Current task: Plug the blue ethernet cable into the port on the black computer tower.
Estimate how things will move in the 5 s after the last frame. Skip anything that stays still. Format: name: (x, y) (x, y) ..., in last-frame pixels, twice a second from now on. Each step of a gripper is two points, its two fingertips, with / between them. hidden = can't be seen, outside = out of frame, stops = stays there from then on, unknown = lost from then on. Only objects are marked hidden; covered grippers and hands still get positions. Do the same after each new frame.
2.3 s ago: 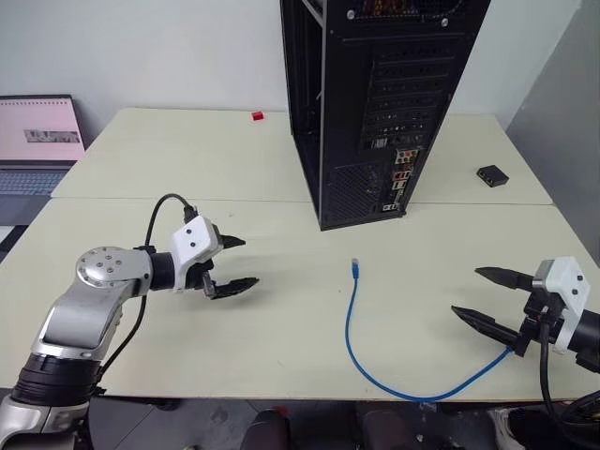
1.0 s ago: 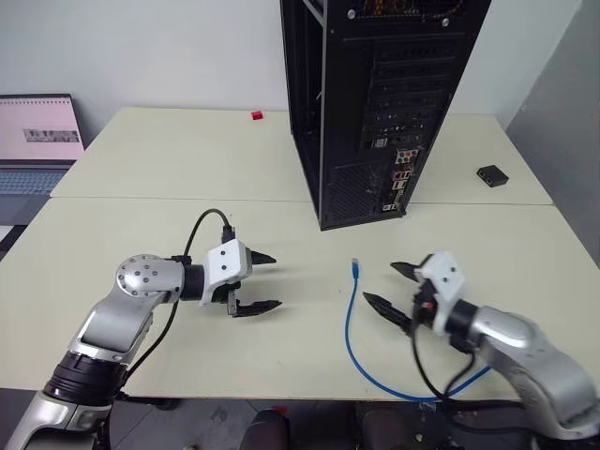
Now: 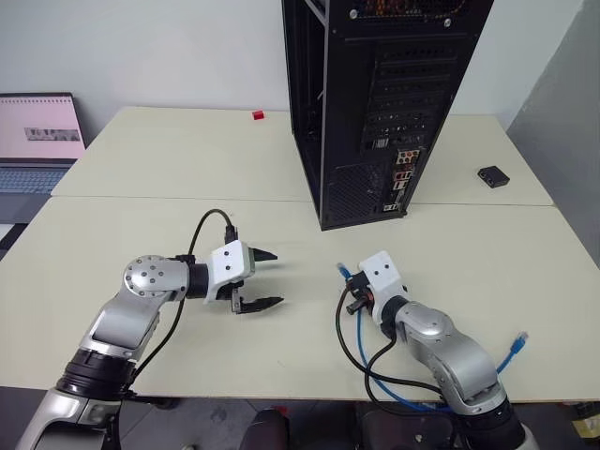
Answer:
blue ethernet cable: (418, 356) (426, 359) (431, 362) (433, 359) (439, 357) (445, 351) (448, 339) (448, 333) (448, 332) (448, 331) (462, 312)
left gripper: (277, 258)/(284, 299) (295, 265)/(297, 305) (314, 271)/(312, 312) (321, 276)/(318, 302) (328, 279)/(326, 293) (335, 274)/(331, 285) (336, 260)/(331, 274) (335, 252)/(329, 266) (333, 253)/(328, 266) (321, 235)/(325, 267) (325, 219)/(347, 254)
right gripper: (352, 276)/(347, 280) (342, 281)/(338, 287) (329, 289)/(327, 296) (338, 280)/(333, 296) (351, 272)/(344, 297) (359, 261)/(348, 289) (347, 256)/(335, 279) (338, 258)/(328, 271) (337, 260)/(330, 267) (341, 258)/(336, 266) (389, 208)/(384, 212)

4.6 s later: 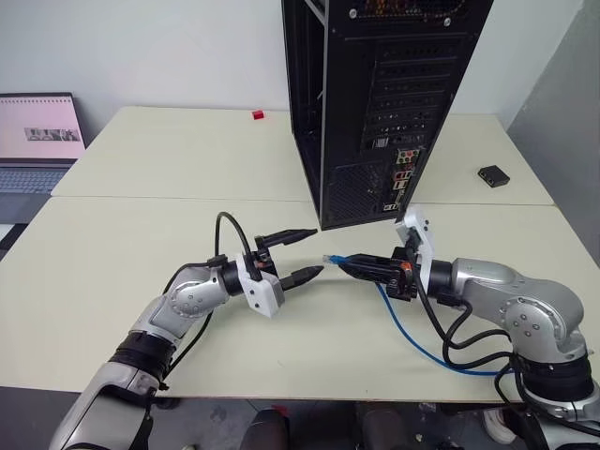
blue ethernet cable: (448, 331) (466, 307) (470, 300) (469, 293) (467, 292) (467, 290) (464, 288) (460, 286) (457, 286) (456, 285) (450, 283)
left gripper: (318, 231)/(324, 267) (327, 216)/(352, 250) (332, 215)/(365, 242) (324, 215)/(357, 241) stops
right gripper: (342, 258)/(337, 265) (400, 195)/(396, 199) (406, 188)/(401, 194) (408, 178)/(403, 184) (403, 180)/(399, 185) (405, 177)/(400, 183) (403, 175)/(398, 181) (398, 175)/(393, 182) (395, 176)/(391, 182) (395, 175)/(391, 181) (391, 172)/(386, 179)

